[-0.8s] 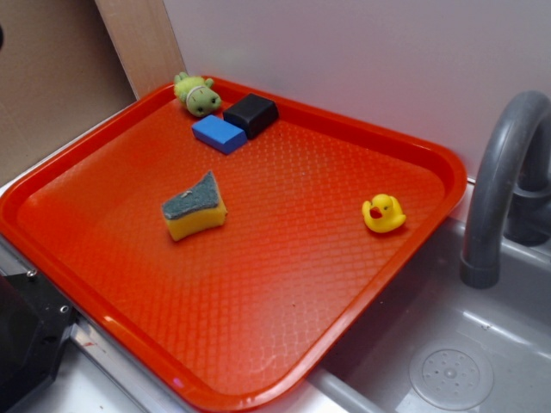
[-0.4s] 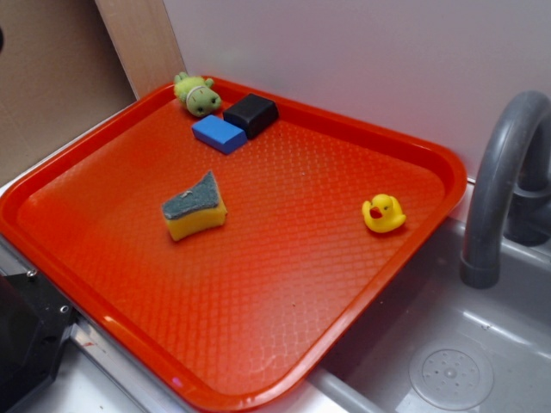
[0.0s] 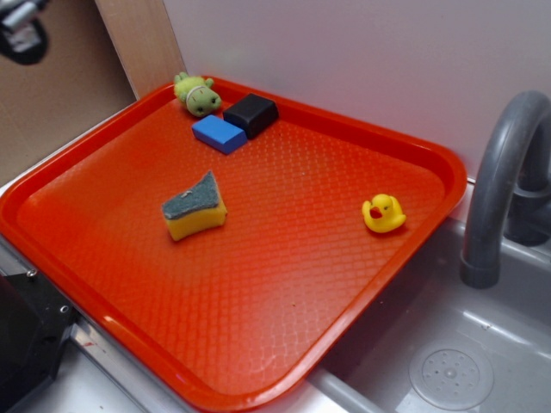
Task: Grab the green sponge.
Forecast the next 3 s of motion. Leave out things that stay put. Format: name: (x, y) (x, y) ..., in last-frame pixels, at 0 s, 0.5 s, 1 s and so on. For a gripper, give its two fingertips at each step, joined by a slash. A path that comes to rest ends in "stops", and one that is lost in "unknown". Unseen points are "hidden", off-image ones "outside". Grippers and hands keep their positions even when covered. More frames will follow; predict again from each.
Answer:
green and yellow sponge: (195, 209) (195, 209) (195, 209) (193, 208) (194, 209) (133, 124) (96, 73)
robot's right gripper: (5, 41)/(38, 59) (87, 72)/(112, 106) (152, 140)/(176, 178) (188, 185)/(213, 225) (187, 212)/(204, 243) (146, 161)/(168, 184) (74, 54)/(99, 61)

